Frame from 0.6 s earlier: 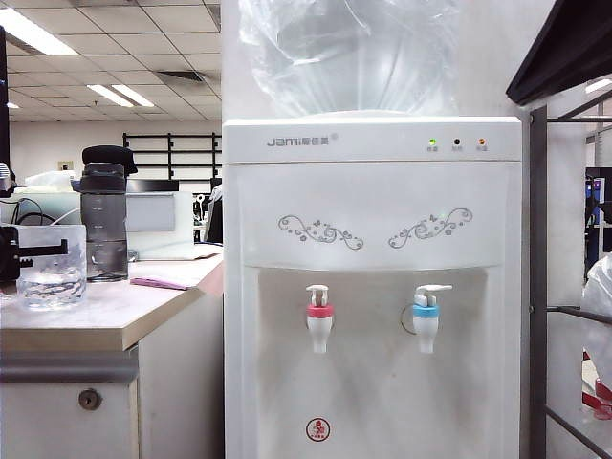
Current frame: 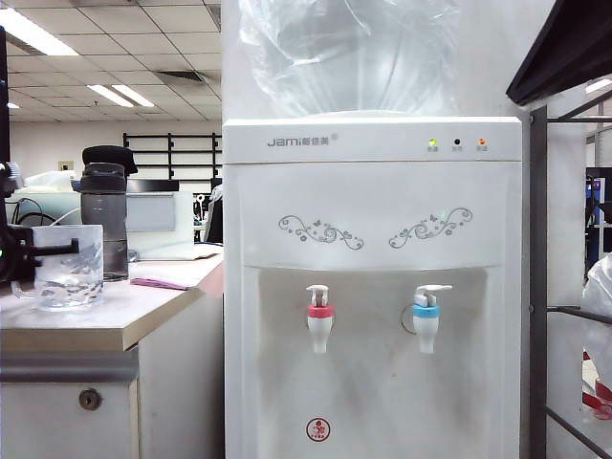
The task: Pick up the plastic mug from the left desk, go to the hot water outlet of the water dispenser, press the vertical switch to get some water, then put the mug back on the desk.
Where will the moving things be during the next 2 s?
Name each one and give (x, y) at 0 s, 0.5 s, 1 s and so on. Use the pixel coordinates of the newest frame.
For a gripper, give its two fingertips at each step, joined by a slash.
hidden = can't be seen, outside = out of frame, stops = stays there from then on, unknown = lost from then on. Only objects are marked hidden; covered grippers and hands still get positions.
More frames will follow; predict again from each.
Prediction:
robot's left gripper: (19, 254)/(30, 254) outside/(39, 267) outside outside outside
robot's right gripper: (516, 90)/(519, 93) (516, 90)/(519, 93) (516, 90)/(519, 93) (515, 88)/(518, 91) outside

